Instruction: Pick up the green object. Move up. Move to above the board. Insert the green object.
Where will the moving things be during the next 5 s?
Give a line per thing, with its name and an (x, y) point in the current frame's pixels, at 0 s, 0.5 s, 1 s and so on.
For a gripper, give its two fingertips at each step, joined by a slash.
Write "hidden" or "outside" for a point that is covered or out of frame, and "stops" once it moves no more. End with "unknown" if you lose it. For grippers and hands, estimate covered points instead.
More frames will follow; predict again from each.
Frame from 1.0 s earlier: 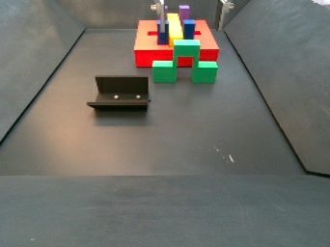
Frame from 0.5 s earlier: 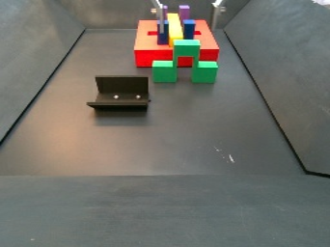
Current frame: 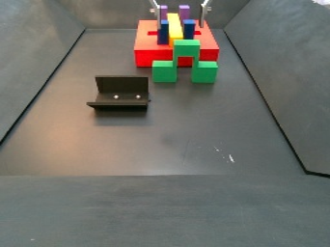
green arch-shaped block: (185, 62) (185, 62) (185, 62) (185, 62) (185, 61) (186, 61) (186, 60) (185, 47) (192, 5) hidden hidden
gripper: (159, 27)/(198, 26) (167, 34)/(203, 33) (166, 45)/(200, 43) (168, 52)/(202, 50) (177, 51)/(192, 50) (176, 51)/(192, 50) (178, 51)/(193, 50) (176, 38)/(192, 38) outside outside outside

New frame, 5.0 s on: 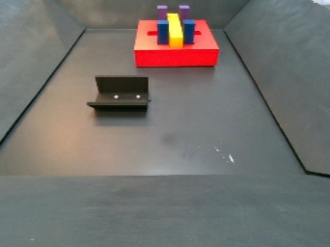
green arch-shaped block: hidden hidden (172, 0) (172, 0) (174, 2) (175, 8) (175, 12) (174, 15) (174, 17) (175, 17) (174, 20)
gripper: outside outside outside outside outside outside (167, 0)/outside (166, 3)/(179, 3) (165, 5)/(178, 5) (167, 5)/(180, 5) (167, 9)/(180, 8)

